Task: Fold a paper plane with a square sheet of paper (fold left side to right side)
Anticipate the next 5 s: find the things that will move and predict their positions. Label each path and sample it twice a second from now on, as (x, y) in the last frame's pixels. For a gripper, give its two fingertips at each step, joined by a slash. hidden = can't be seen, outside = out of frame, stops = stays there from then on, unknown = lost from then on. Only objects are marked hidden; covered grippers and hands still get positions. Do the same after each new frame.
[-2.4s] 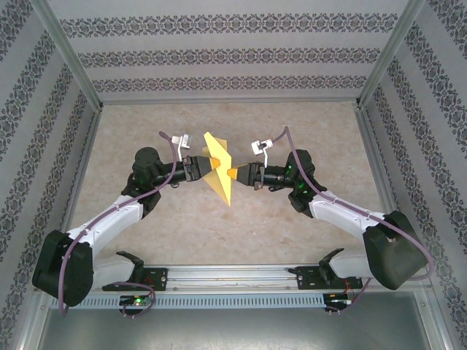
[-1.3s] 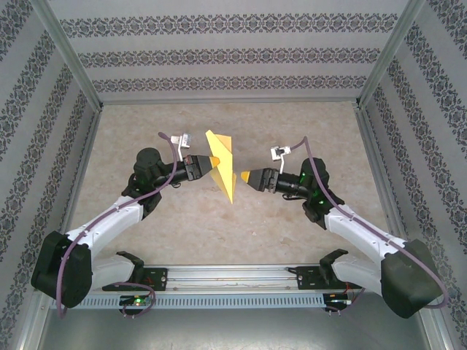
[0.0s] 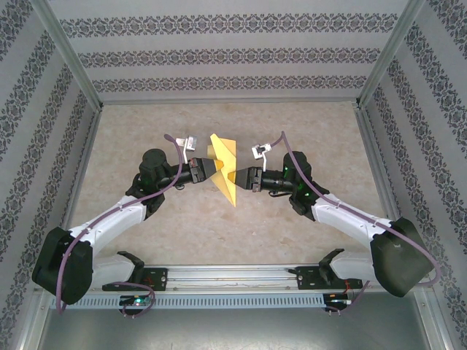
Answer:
yellow paper: (223, 167) (224, 170) (225, 173) (229, 181) (233, 189) (235, 191) (235, 192) (235, 192) (235, 192) (234, 191) (230, 187)
robot's left gripper: (223, 164)/(223, 164) (220, 168)/(221, 168) (203, 168)/(207, 168) (166, 166)/(177, 166) (147, 173)/(161, 170) (150, 174)/(164, 171) (168, 179)/(182, 175) (196, 187)/(206, 182) (211, 193)/(220, 187) (221, 186)/(223, 184) (217, 174)/(217, 174)
robot's right gripper: (228, 176)/(231, 176) (230, 179)/(231, 179) (234, 182)/(234, 182) (237, 183)/(237, 183) (237, 193)/(238, 192) (233, 203)/(239, 197) (240, 196)/(256, 189) (259, 184)/(279, 187) (266, 180)/(284, 187) (271, 181)/(287, 188) (260, 186)/(275, 190)

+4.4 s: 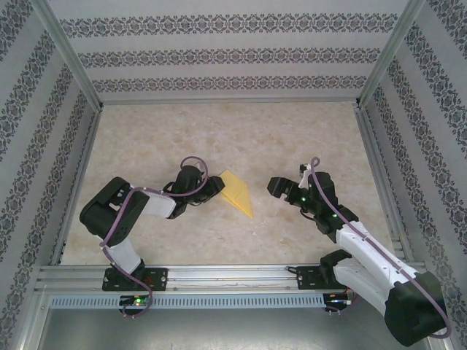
yellow paper: (235, 192) (231, 186) (227, 193) (227, 202) (228, 202) (229, 202) (229, 202) (230, 203) (231, 203) stops
robot's left gripper: (220, 187)/(224, 184) (220, 177)/(220, 177) (217, 181)/(217, 181) (217, 189)/(217, 189) (216, 192)/(217, 192) (200, 194)/(206, 195) (216, 212)/(223, 218) (230, 217)/(237, 225) (224, 216)/(230, 223) (225, 218)/(226, 220) (225, 219)/(225, 219)
robot's right gripper: (270, 182)/(286, 188) (264, 187)/(280, 191) (240, 188)/(251, 188) (229, 186)/(234, 185) (231, 184)/(232, 184) (238, 185)/(238, 185) (240, 185)/(241, 185) (242, 186)/(242, 186) (242, 187)/(242, 187) (243, 187)/(243, 187) (261, 176)/(267, 179)

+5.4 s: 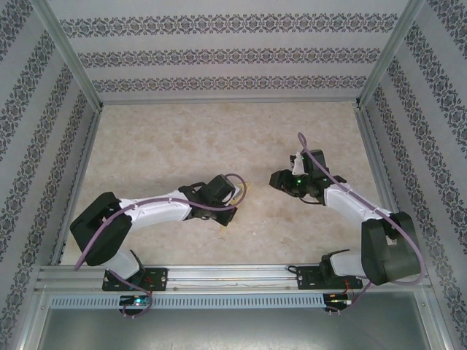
yellow paper: (233, 202) (239, 198) (243, 197) stops
robot's left gripper: (231, 215)/(231, 215) (237, 209)/(237, 209) (242, 209)/(242, 209) (243, 207)/(243, 207) (244, 206)/(244, 206) (244, 206)/(244, 206) (244, 207)/(244, 207) (242, 208)/(244, 207) (238, 205)/(242, 202) stops
robot's right gripper: (270, 182)/(277, 186) (263, 186)/(270, 189) (257, 189)/(264, 192) (252, 189)/(257, 192) (249, 192)/(255, 195) (246, 190)/(252, 193) (245, 191)/(251, 195) stops

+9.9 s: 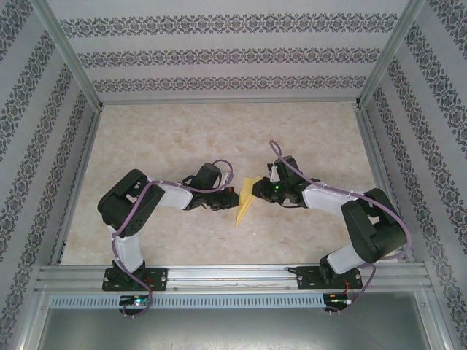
robot's left gripper: (240, 204)/(240, 204) (240, 204)/(240, 204) (240, 204)/(240, 204) (240, 204)/(240, 204) (234, 196)/(237, 196) (241, 199)/(241, 199) (244, 209)/(244, 209) (243, 212)/(244, 211) stops

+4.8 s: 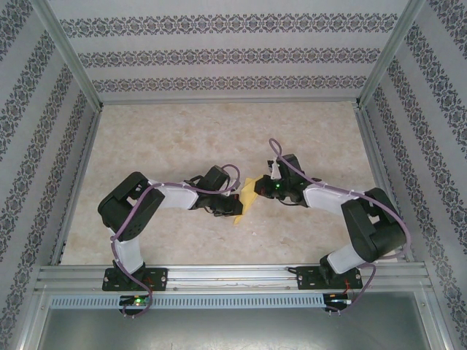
robot's right gripper: (255, 189)/(255, 189) (248, 198)/(248, 198) (247, 202)/(247, 202) (251, 199)/(251, 199) (256, 193)/(256, 193) (262, 184)/(262, 184) (249, 192)/(249, 192) (255, 186)/(255, 186) (267, 174)/(267, 174) (252, 185)/(252, 185) (240, 200)/(240, 200)

